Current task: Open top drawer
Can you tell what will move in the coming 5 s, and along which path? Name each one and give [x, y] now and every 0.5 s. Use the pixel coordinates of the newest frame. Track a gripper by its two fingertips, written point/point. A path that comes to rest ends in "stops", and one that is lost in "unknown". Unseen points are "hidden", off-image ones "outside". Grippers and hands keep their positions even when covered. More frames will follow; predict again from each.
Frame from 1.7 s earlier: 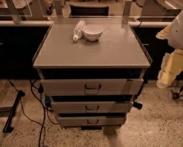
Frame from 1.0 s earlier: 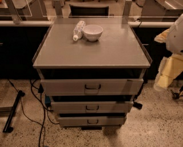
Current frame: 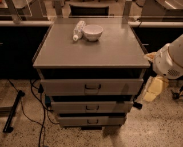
robot gripper with yellow fingers: [145, 57]/[146, 100] [139, 64]/[139, 105] [133, 71]/[133, 110] [127, 75]/[127, 113] [121, 76]/[124, 114] [121, 75]/[124, 113] [121, 74]/[124, 111] [120, 73]/[123, 108] [120, 74]/[122, 106] [120, 72]/[121, 103] [119, 73]/[122, 104]

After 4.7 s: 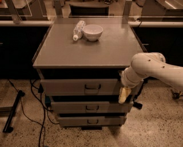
robot gripper with yellow fingers: [119, 72]/[121, 102] [119, 74]/[122, 104] [119, 76]/[123, 106] [120, 80]/[126, 109] [122, 85]/[133, 113] [123, 87]/[137, 115] [124, 83]/[136, 113] [124, 77]/[132, 109] [123, 74]/[130, 105] [122, 73]/[129, 105] [121, 73]/[128, 104]

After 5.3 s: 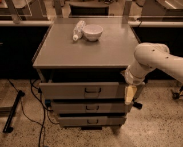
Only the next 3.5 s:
gray top drawer with black handle: [92, 90] [92, 90] [92, 91] [92, 92] [92, 93] [92, 94] stops
robot gripper with yellow fingers: [121, 73]/[128, 103] [121, 77]/[126, 101] [121, 80]/[124, 97] [121, 82]/[123, 92] [122, 84]/[122, 91] [122, 86]/[123, 93] [123, 87]/[123, 94] [123, 87]/[123, 94]

